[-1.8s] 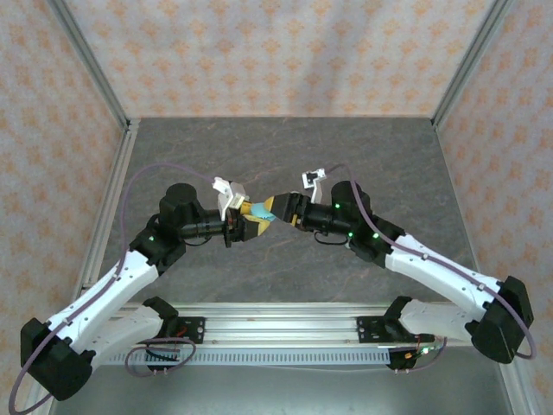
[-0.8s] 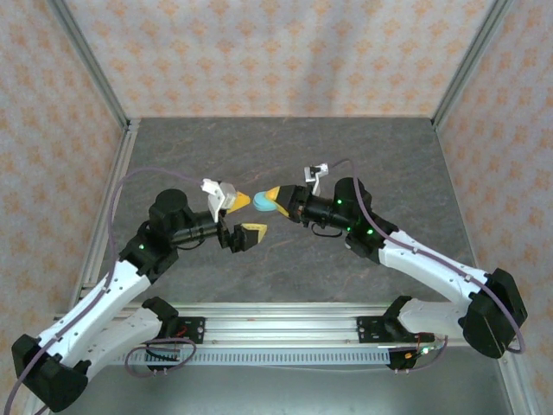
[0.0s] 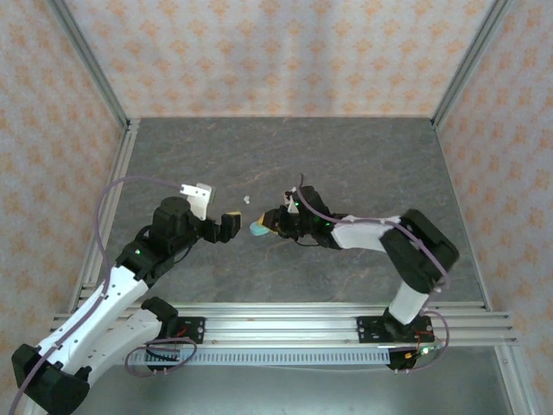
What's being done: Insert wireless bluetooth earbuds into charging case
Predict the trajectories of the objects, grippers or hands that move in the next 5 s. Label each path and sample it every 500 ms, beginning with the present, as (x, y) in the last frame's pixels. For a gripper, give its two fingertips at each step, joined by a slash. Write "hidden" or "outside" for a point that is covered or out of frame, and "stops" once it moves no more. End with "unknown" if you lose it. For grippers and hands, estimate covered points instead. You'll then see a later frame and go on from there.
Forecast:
mint green earbud charging case: hidden hidden hidden hidden (296, 201) (298, 203) (295, 236) (295, 248) stops
left gripper: (240, 213)/(226, 204) (240, 213)/(225, 205) (239, 214)/(223, 206) (247, 214)/(231, 208) (255, 215)/(239, 211) (257, 215)/(241, 212) (255, 215)/(238, 210) (253, 217)/(231, 208) (277, 236)/(266, 222) (290, 254)/(293, 237) (290, 256)/(299, 243)
right gripper: (258, 221)/(266, 228) (262, 215)/(272, 222) (266, 209)/(279, 216) (278, 203)/(294, 206) (286, 201)/(304, 200) (289, 204)/(303, 201) (286, 237)/(300, 233) (287, 249)/(301, 242) (314, 248)/(323, 238) (330, 247)/(337, 236) (329, 247)/(336, 237)

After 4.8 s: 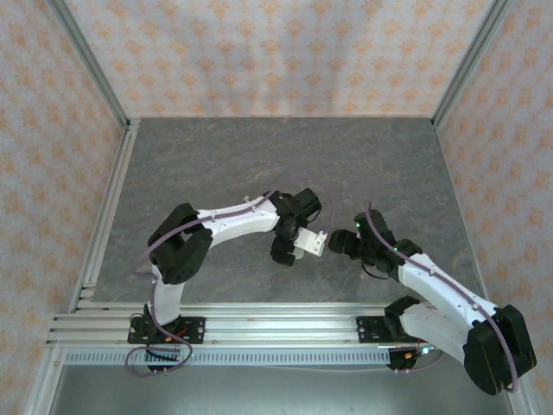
mint green earbud charging case: (296, 250) (297, 246) (294, 232) (292, 228) (288, 228) (283, 217) (277, 196) (273, 179) (272, 182) stops
left gripper: (289, 259)/(299, 243) (292, 251)/(299, 241) (291, 239)/(293, 227) (294, 239)/(293, 224) (292, 242)/(289, 225) (285, 233)/(281, 215) (277, 216)/(270, 199) (271, 200)/(263, 184) (273, 195)/(268, 180) stops
right gripper: (330, 248)/(337, 237) (328, 245)/(335, 236) (314, 233)/(324, 239) (300, 230)/(310, 238) (292, 229)/(301, 236) (287, 216)/(294, 224) (281, 193)/(286, 204) (276, 176)/(280, 189) (276, 178)/(279, 191) stops

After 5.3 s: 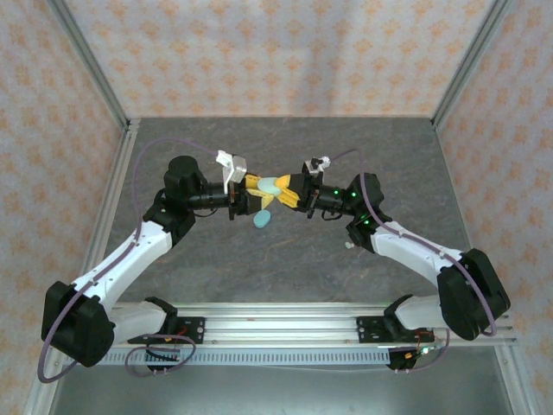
mint green earbud charging case: (270, 186) (267, 192) (267, 193) (267, 193) (268, 194) (268, 194) (265, 199) (261, 209) (260, 218) stops
left gripper: (274, 196)/(269, 182) (274, 198)/(269, 184) (273, 201)/(267, 183) (273, 202)/(267, 184) (274, 203)/(268, 185) (275, 203)/(268, 187) (270, 207)/(263, 193) (265, 217)/(259, 203) (264, 227)/(258, 212) stops
right gripper: (274, 182)/(276, 195) (270, 188)/(274, 200) (271, 189)/(274, 201) (271, 190)/(274, 202) (271, 190)/(275, 202) (273, 190)/(275, 204) (281, 187)/(284, 197) (274, 223)/(285, 211) (268, 229)/(278, 212) (263, 228)/(272, 213) (264, 225)/(272, 210)

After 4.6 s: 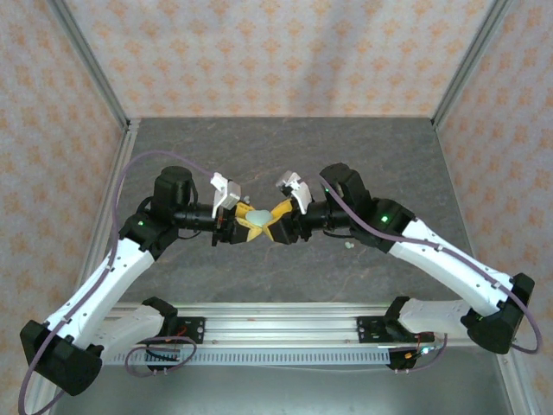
right gripper: (263, 227)/(270, 214) (264, 224)/(272, 209) (265, 220)/(274, 204) (260, 228)/(268, 208) (260, 227)/(266, 213) (260, 217)/(265, 208) (266, 199)/(275, 191) (269, 205)/(280, 193) (267, 220)/(279, 202) (264, 229)/(275, 207) (264, 227)/(275, 205)

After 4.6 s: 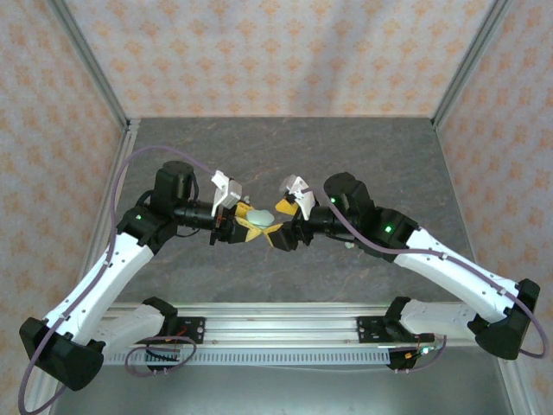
right gripper: (264, 231)/(275, 207) (264, 227)/(275, 204) (264, 222)/(275, 201) (260, 228)/(271, 203) (260, 225)/(268, 206) (260, 220)/(267, 205) (259, 218)/(266, 202) (263, 209)/(267, 199) (264, 206)/(269, 199) (265, 210)/(269, 203) (261, 212)/(266, 204)

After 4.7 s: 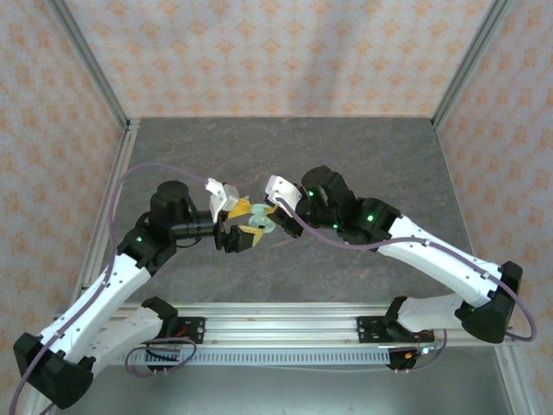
mint green earbud charging case: (262, 219) (258, 218) (254, 218) (251, 217) (246, 219) (241, 220) (237, 221) (236, 222) (235, 223) (235, 223) (243, 215)
small white earbud: (247, 200) (247, 200) (247, 200) (247, 200) (247, 200) (247, 200) (247, 200) (247, 200) (247, 200) (249, 200) (278, 201)
left gripper: (263, 230)/(251, 207) (262, 231)/(250, 210) (262, 231)/(249, 212) (261, 232)/(247, 215) (256, 233)/(243, 217) (252, 234)/(238, 218) (248, 234)/(235, 220) (246, 235)/(233, 220) (245, 236)/(232, 221) (245, 237)/(232, 221) (253, 228)/(240, 214)
right gripper: (264, 211)/(268, 205) (260, 213)/(266, 203) (257, 215)/(263, 200) (253, 217)/(261, 198) (252, 203)/(262, 191) (250, 190)/(263, 184) (248, 181)/(263, 181) (242, 190)/(257, 190) (238, 198)/(253, 198) (243, 200)/(252, 199) (274, 199)/(281, 199)

